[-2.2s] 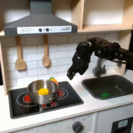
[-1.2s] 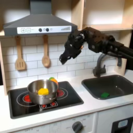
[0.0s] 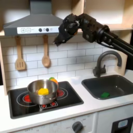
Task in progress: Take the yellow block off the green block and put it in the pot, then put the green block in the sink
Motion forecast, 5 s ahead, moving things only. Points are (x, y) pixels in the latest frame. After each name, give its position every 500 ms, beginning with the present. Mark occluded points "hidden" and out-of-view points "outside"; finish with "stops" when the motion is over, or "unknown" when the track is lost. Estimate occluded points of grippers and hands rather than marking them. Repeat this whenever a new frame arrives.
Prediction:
gripper: (62, 40) (58, 37) (53, 34) (51, 33) (49, 33) (48, 30) (48, 30) (55, 36) (64, 44) (71, 59) (78, 67)

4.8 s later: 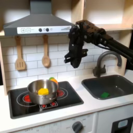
gripper: (75, 64) (81, 72) (85, 79) (89, 82) (90, 84) (90, 84) (90, 87) (90, 94) (92, 97) (93, 98) (94, 99)

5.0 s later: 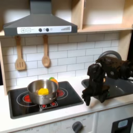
gripper: (94, 99) (94, 101) (94, 101) (94, 101) (91, 100) (88, 94) (82, 82) (75, 72) (70, 63) (67, 55) (65, 48)

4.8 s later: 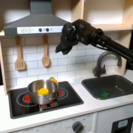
gripper: (65, 51) (63, 44) (62, 40) (56, 36) (52, 34) (52, 32) (51, 31) (49, 29) (50, 31) (57, 37) (67, 49)

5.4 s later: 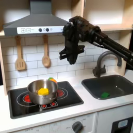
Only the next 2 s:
gripper: (72, 60) (78, 73) (82, 81) (85, 85) (85, 85)

